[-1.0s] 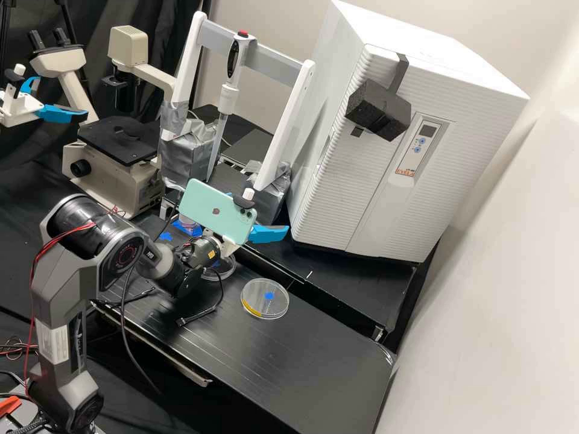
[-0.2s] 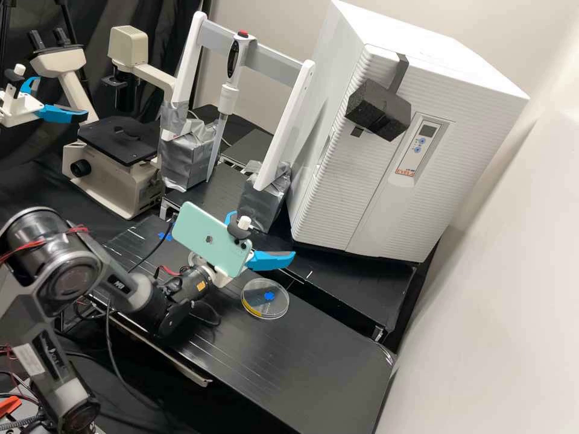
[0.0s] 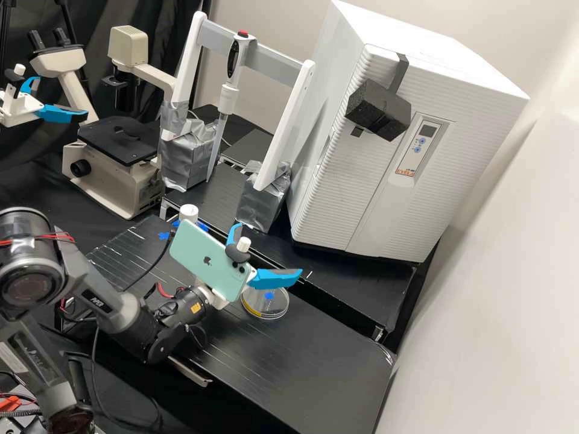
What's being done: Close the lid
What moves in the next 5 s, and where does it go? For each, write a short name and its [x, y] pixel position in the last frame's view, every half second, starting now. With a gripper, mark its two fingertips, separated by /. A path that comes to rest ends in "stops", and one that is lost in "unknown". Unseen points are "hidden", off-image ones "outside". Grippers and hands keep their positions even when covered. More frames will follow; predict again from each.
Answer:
clear petri dish lid: [265, 299] [265, 299] [265, 299] [265, 299] [265, 299] [266, 299] [267, 299] [255, 287] [223, 258] [199, 236] [207, 247]
robot's right gripper: [302, 283]/[249, 236] [295, 321]/[245, 269] [295, 336]/[247, 280] [291, 330]/[241, 279] [287, 318]/[253, 285] [290, 323]/[257, 288] [293, 327]/[260, 292] [287, 320]/[254, 285] [260, 255]/[218, 232] [225, 245]/[180, 235] [232, 262]/[188, 246]

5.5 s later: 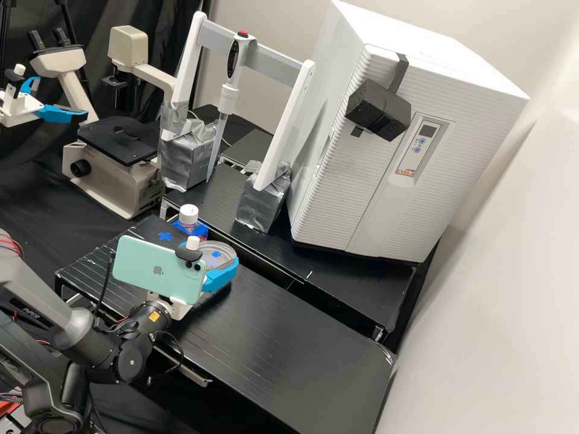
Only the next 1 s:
robot's right gripper: [243, 270]/[200, 251] [256, 280]/[192, 250] [247, 233]/[178, 204]

